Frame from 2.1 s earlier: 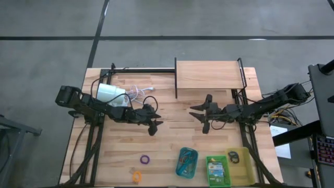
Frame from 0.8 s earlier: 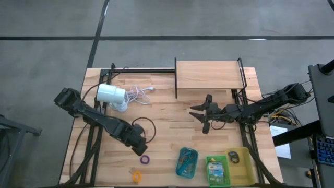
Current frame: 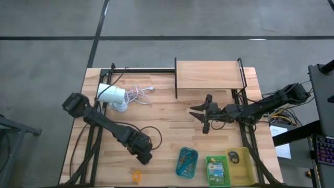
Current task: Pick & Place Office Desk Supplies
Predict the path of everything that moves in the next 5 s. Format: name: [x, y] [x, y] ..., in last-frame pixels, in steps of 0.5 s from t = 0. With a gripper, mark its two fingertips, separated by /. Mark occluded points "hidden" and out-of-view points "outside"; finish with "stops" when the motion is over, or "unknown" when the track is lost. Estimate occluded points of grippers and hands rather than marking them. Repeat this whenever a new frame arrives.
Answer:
purple tape roll: hidden hidden hidden hidden hidden hidden [164, 134] [174, 126] [181, 127] [180, 128] [178, 130]
robot's left gripper: [138, 154]/[142, 158] [140, 155]/[144, 159] [141, 154]/[143, 157] [141, 154]/[144, 156] [143, 152]/[144, 153] [146, 148]/[146, 149] [154, 137]/[154, 137] [170, 123]/[171, 124] [180, 123]/[181, 124] [177, 126]/[178, 127] [175, 125]/[176, 128]

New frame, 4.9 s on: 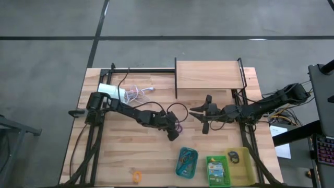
robot's left gripper: [175, 126]/[176, 127] [174, 125]/[177, 130] [174, 116]/[176, 122] [159, 110]/[159, 117] [155, 112]/[155, 119] [155, 111]/[155, 118] [155, 111]/[155, 118] [153, 115]/[154, 121] [147, 118]/[146, 124] stops
robot's right gripper: [189, 113]/[190, 110] [189, 112]/[190, 110] [189, 113]/[190, 110] [189, 113]/[190, 111] [189, 113]/[190, 111] [189, 113]/[190, 111] [189, 113]/[190, 111] [189, 113]/[190, 111] [189, 113]/[190, 111] [189, 114]/[189, 112] [190, 119]/[190, 117]

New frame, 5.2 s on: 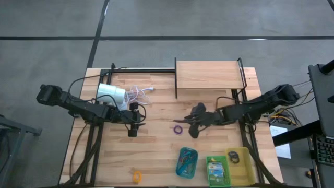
purple tape roll: [178, 130] [178, 130] hidden hidden hidden hidden [188, 126] hidden hidden hidden hidden
robot's right gripper: [184, 120]/[184, 118] [177, 125]/[177, 123] [180, 128]/[181, 127] [179, 129]/[180, 127] [179, 129]/[180, 128] [180, 127]/[181, 127] [189, 124]/[189, 124] [220, 145]/[220, 144] [239, 162]/[240, 162] [241, 161]/[242, 161] [240, 161]/[242, 159]

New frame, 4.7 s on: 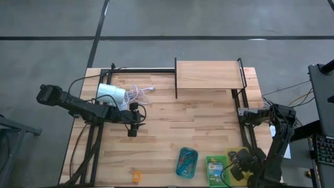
robot's left gripper: [146, 118]/[146, 124] [146, 118]/[146, 124] [146, 118]/[146, 124] [146, 118]/[146, 124] [146, 118]/[146, 124] [146, 118]/[146, 124] [146, 118]/[146, 124] [146, 118]/[146, 124] [146, 118]/[146, 124] [146, 118]/[146, 124] [150, 125]/[150, 131]
robot's right gripper: [241, 161]/[242, 160] [239, 161]/[242, 159] [236, 156]/[240, 153] [218, 123]/[221, 120] [200, 116]/[202, 112] [193, 112]/[193, 108] [189, 113]/[190, 109] stops

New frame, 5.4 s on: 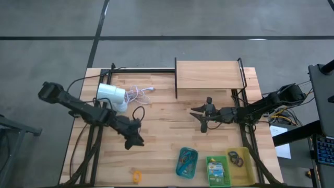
orange tape roll: [137, 177] [137, 177] [137, 177] [137, 177] [137, 177] [138, 177] [138, 176] [137, 176] [137, 175] [141, 170] [154, 156]
robot's left gripper: [144, 141]/[144, 145] [142, 145]/[142, 149] [138, 161]/[140, 165] [135, 175]/[138, 180] [133, 173]/[136, 178] [134, 171]/[136, 177] [136, 169]/[138, 175] [136, 168]/[137, 173] [137, 169]/[137, 170] [140, 165]/[141, 166] [154, 150]/[155, 150]

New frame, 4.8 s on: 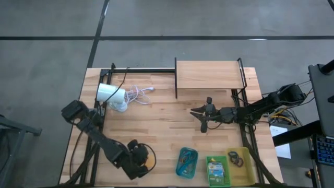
orange tape roll: [147, 164] [163, 144] [176, 124] [182, 120] [186, 118] [185, 120] stops
robot's left gripper: [147, 158]/[147, 159] [165, 136]/[166, 137] [177, 116]/[178, 117] [180, 115]/[180, 116] [184, 113]/[185, 114] [184, 114]/[184, 115] [182, 115]/[182, 116] [182, 114]/[183, 118] [183, 109]/[185, 116] [181, 105]/[182, 112] [162, 102]/[163, 109]

